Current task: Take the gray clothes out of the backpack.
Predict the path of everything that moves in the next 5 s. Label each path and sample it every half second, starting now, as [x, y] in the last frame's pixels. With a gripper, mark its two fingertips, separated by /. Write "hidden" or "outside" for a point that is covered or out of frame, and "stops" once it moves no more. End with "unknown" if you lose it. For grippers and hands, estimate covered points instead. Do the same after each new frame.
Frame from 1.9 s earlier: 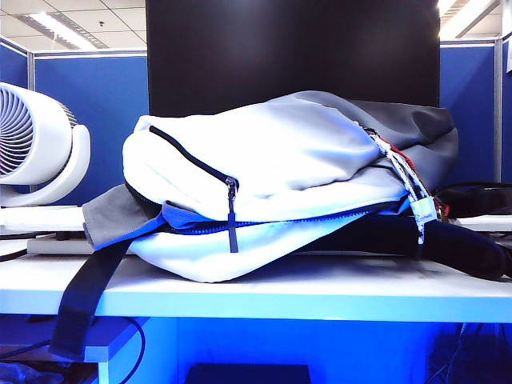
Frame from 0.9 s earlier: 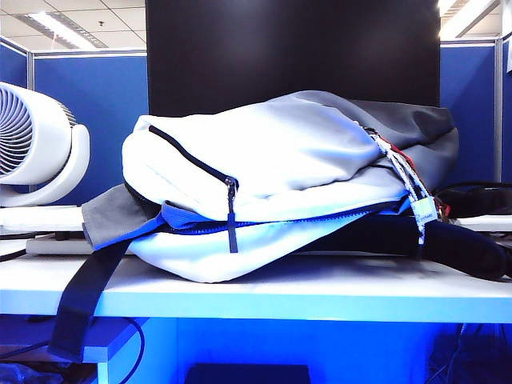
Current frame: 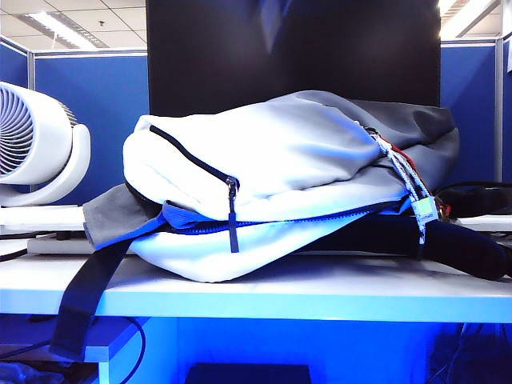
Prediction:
white and gray backpack: [288, 186] [288, 186] [288, 186] [290, 185] [290, 173] [290, 161] [289, 158] [287, 155] [285, 157] [286, 159] [286, 168]
gray clothes: [216, 184] [216, 184] [216, 184] [217, 182] [219, 178] [219, 176] [216, 173] [211, 172] [206, 180] [178, 176] [121, 140]
robot's left gripper: outside outside outside outside outside outside outside [211, 126]/[253, 118] [258, 157]/[299, 149] [255, 159]/[258, 158] [144, 64]/[148, 63]
robot's right gripper: outside [95, 105]/[138, 121] [140, 158]/[203, 139] [203, 185]/[214, 180] [225, 89]/[228, 89] [269, 22]/[272, 24] [253, 4]/[256, 6] outside outside [273, 3]/[276, 5] [287, 32]/[291, 33]

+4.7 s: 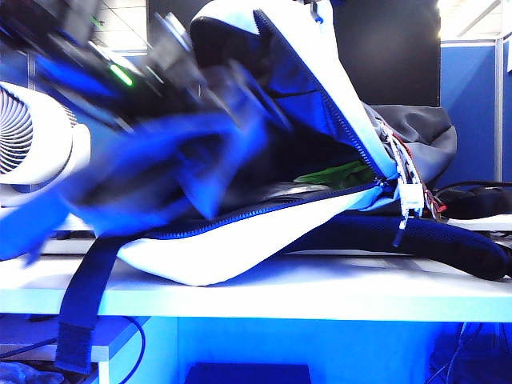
white and gray backpack: [288, 160] [285, 176] [283, 192] [283, 197] stops
gray clothes: [152, 170] [91, 111] [59, 111] [59, 163] [60, 174] stops
robot's left gripper: [209, 123]/[213, 121] [77, 27]/[81, 26] [56, 68]/[61, 69] [61, 128]/[75, 130] [60, 97]/[106, 98] outside outside outside outside outside outside
robot's right gripper: [289, 10]/[292, 11] [274, 88]/[277, 88] [218, 51]/[262, 80] outside outside outside outside outside [504, 42]/[505, 43] [500, 94]/[501, 95] [500, 112]/[501, 112]

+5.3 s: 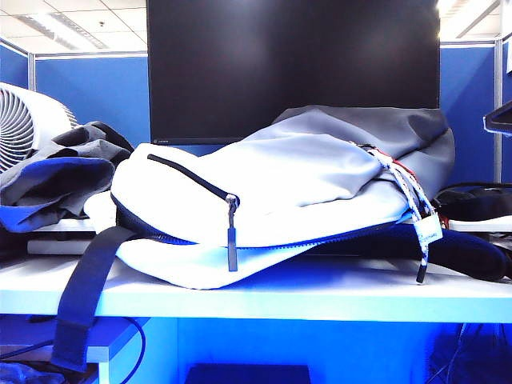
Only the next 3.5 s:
robot's right gripper: [501, 120]/[502, 120] [501, 121]/[502, 121] [501, 121]/[502, 121] [502, 122]/[503, 123] outside outside outside outside

